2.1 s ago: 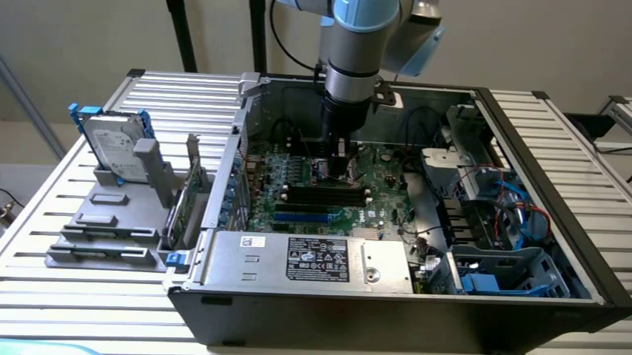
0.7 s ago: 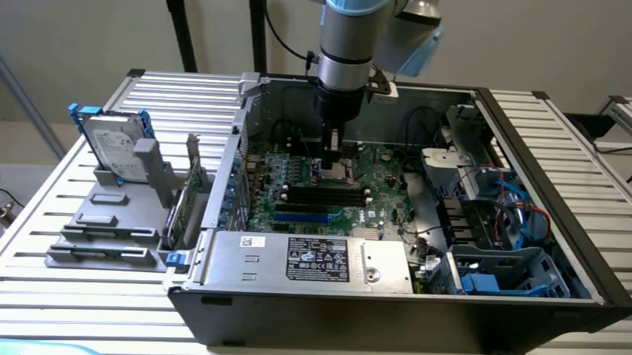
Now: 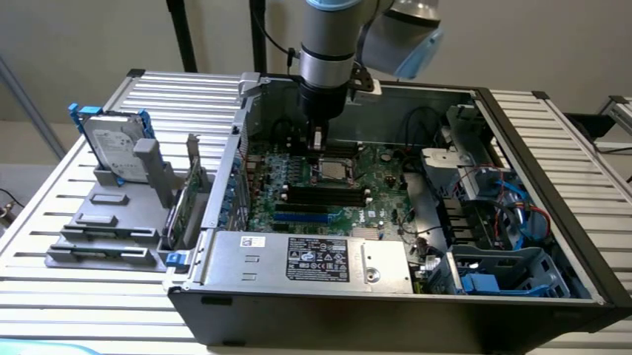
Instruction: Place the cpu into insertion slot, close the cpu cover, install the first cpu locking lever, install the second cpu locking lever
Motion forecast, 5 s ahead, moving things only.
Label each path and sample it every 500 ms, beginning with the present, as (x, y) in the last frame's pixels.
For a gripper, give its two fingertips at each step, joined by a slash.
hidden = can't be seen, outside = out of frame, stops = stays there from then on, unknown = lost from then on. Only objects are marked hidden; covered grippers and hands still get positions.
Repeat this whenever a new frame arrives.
gripper: (312, 163)/(312, 163) (310, 163)/(310, 163) (310, 163)/(310, 163) (310, 163)/(310, 163) (310, 163)/(310, 163) (316, 162)/(316, 162) (328, 160)/(328, 160) (340, 155)/(340, 155) (353, 150)/(353, 150) (365, 147)/(365, 147) (378, 147)/(378, 147)

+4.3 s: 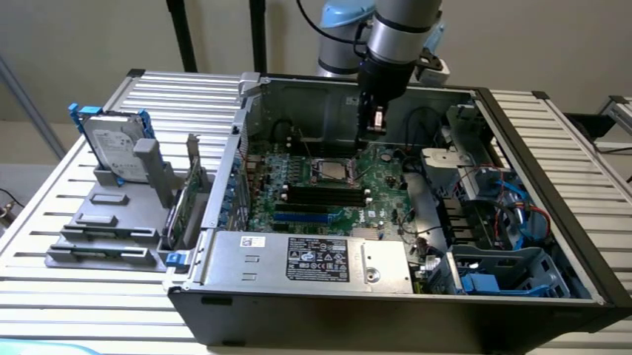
metal cpu cover: (362, 168) (362, 168) (362, 168) (362, 168) (362, 168) (362, 168) (361, 166) (357, 164) (353, 161) (350, 161) (347, 161)
gripper: (360, 148)/(360, 148) (373, 147)/(373, 147) (385, 148)/(385, 147) (392, 150)/(391, 150) (391, 155)/(391, 155) (389, 158)/(389, 158) (382, 158)/(382, 158) (374, 157)/(374, 157) (365, 156)/(365, 156) (357, 155)/(357, 154) (349, 154)/(349, 154)

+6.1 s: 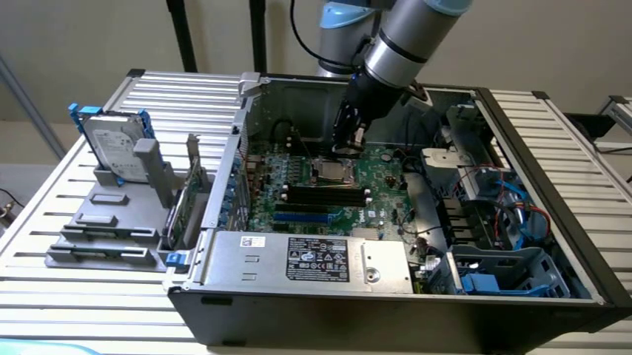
metal cpu cover: (341, 162) (339, 164) (336, 166) (334, 168) stops
gripper: (331, 159)/(331, 158) (324, 160)/(324, 160) (319, 162)/(319, 162) (317, 164)/(317, 164) (316, 167)/(316, 167) (315, 169)/(315, 168) (314, 171)/(314, 171) (313, 173)/(313, 173) (313, 173)/(313, 173) (312, 171)/(312, 170) (306, 170)/(306, 170)

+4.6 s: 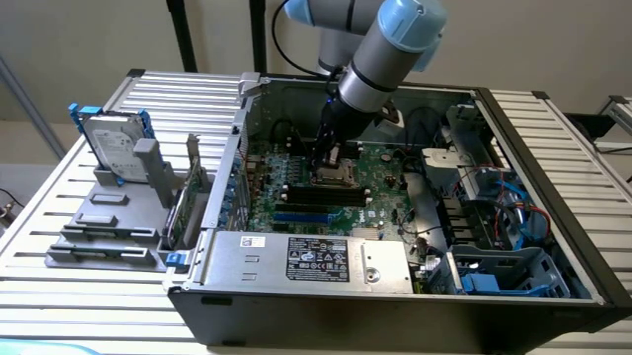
gripper: (311, 170)/(311, 170) (305, 170)/(305, 170) (297, 170)/(297, 170) (293, 170)/(293, 169) (293, 170)/(293, 169) (293, 170)/(293, 169) (292, 169)/(292, 169) (290, 167)/(290, 167) (290, 165)/(290, 165) (290, 162)/(290, 162) (290, 157)/(290, 157)

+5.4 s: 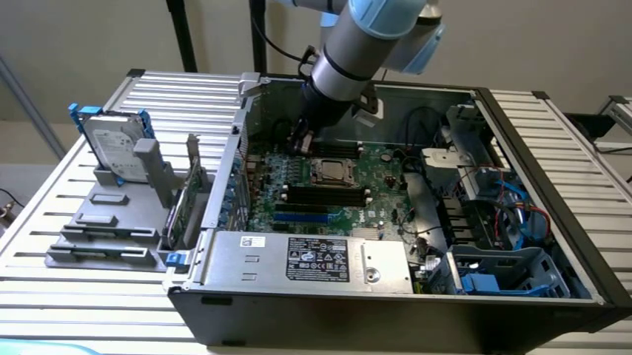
gripper: (290, 155)/(290, 154) (291, 153)/(291, 153) (291, 152)/(291, 152) (289, 152)/(289, 152) (288, 151)/(289, 151) (290, 150)/(290, 150) (290, 147)/(290, 147) (288, 144)/(288, 144) stops

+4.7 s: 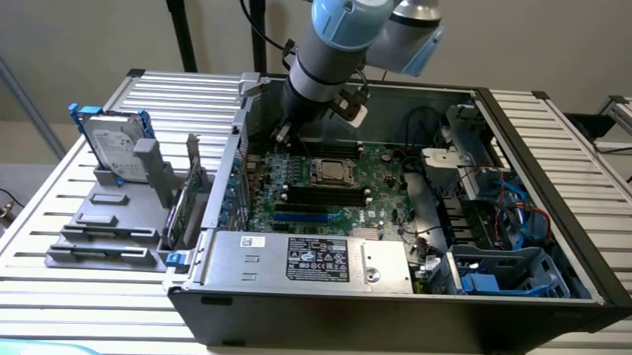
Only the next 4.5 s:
metal cpu locking lever: (305, 145) (305, 145) (305, 145) (306, 144) (307, 144) (309, 143) (312, 143) (316, 143) (319, 145) (323, 147)
gripper: (287, 140)/(287, 140) (288, 138)/(289, 138) (290, 136)/(290, 136) (291, 135)/(291, 134) (293, 134)/(293, 134) (297, 133)/(297, 133) (302, 133)/(302, 133) (309, 134)/(309, 133) (315, 134)/(315, 134) (315, 134)/(316, 134)

